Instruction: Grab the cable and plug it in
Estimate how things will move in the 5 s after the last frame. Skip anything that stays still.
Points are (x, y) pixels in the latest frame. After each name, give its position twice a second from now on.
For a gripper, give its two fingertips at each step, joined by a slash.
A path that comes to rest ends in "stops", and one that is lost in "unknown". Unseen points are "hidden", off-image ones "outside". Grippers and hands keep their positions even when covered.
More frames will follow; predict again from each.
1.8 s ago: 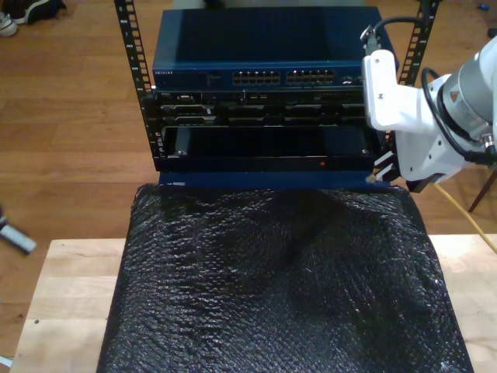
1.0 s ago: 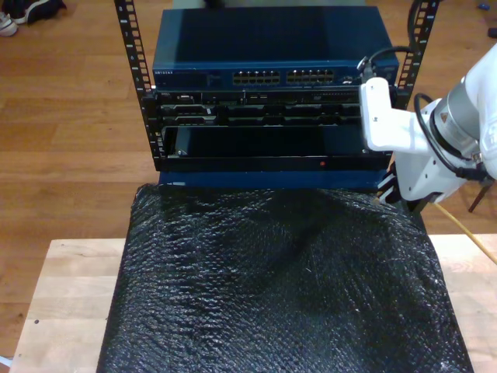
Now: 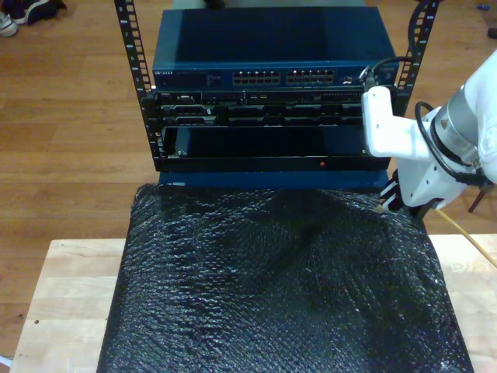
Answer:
yellow ethernet cable: (452, 221) (451, 218) (446, 217) (438, 216) (440, 214) (448, 225) (436, 223) (421, 217) (414, 213) (412, 210) (412, 208)
robot's right gripper: (397, 205)/(396, 199) (397, 204)/(396, 198) (392, 187)/(392, 181) (372, 176)/(372, 170) (371, 143)/(372, 137) (358, 110)/(358, 104) (336, 104)/(336, 98) (315, 101)/(314, 95) (299, 108)/(298, 102) (299, 91)/(299, 85) (319, 86)/(319, 80)

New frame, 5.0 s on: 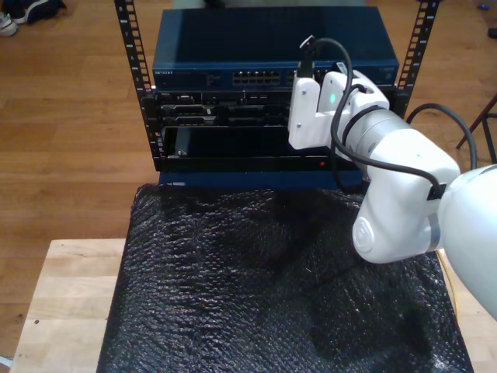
yellow ethernet cable: (412, 208) (412, 207) (412, 203) (414, 207) (417, 216) (418, 223) (417, 221) (417, 220) stops
robot's right gripper: (319, 86)/(319, 80) (319, 76)/(320, 70) (329, 67)/(330, 63) (347, 59)/(348, 54) (346, 85)/(347, 80) (341, 106)/(342, 102) (341, 98)/(342, 94) (341, 96)/(342, 92) (338, 93)/(339, 89) stops

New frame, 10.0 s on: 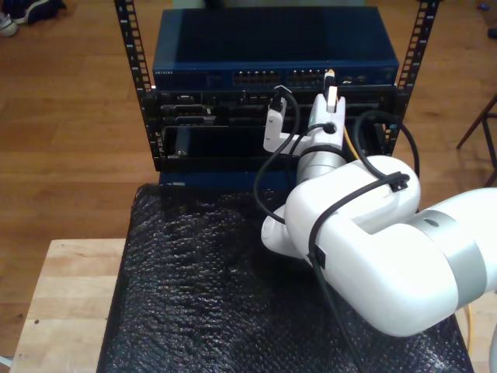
robot's right gripper: (331, 85)/(332, 81) (332, 86)/(333, 80) (329, 98)/(334, 79) (340, 115)/(346, 79) (430, 151)/(424, 105) outside outside outside outside outside outside

